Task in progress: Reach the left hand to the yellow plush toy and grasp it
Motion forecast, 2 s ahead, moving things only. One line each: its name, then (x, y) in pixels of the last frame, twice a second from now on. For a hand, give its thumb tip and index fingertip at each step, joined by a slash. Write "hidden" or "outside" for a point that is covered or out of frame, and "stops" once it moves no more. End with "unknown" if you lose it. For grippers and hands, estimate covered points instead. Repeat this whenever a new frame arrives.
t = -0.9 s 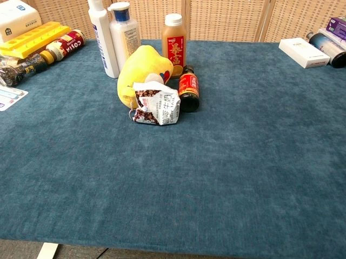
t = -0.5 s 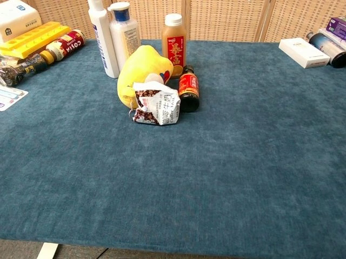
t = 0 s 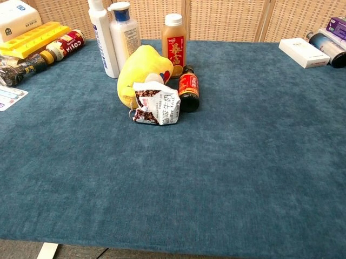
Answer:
yellow plush toy: (144, 77) (144, 77) (144, 77) (142, 79) (136, 71)
left robot hand: outside (49, 79)/(100, 29) (94, 87)/(148, 54) (115, 94)/(151, 75) (114, 84)/(146, 65)

